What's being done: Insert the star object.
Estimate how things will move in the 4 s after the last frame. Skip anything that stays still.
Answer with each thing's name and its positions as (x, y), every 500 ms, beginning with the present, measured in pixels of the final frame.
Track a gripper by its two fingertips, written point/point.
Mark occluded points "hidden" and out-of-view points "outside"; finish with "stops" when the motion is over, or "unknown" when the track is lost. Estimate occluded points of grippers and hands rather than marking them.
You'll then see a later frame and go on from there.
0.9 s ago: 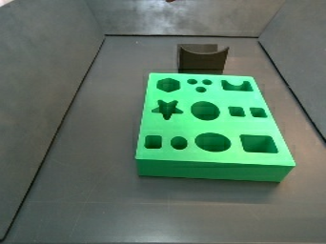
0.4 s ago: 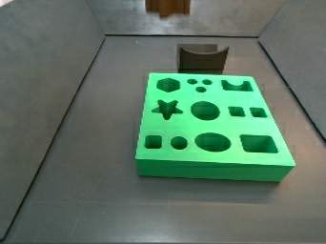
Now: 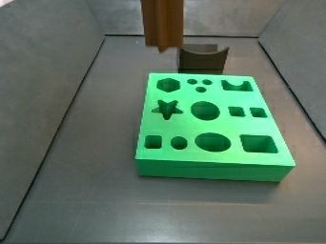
brown star-shaped peg: (163, 23) (175, 47) (164, 81) (169, 81) (167, 83) (170, 84) (161, 89) (159, 99) (158, 105)
green shape-sorting board: (210, 128) (210, 128) (210, 128) (210, 128) (210, 128) (210, 128) (204, 128) (201, 128) (199, 128)
robot gripper: outside (154, 44)/(192, 39) (144, 80)/(180, 75) (151, 80)/(185, 74) (148, 81)/(182, 75) (151, 83)/(187, 77) (143, 89)/(178, 83) (141, 99)/(174, 94) (141, 106)/(173, 101)

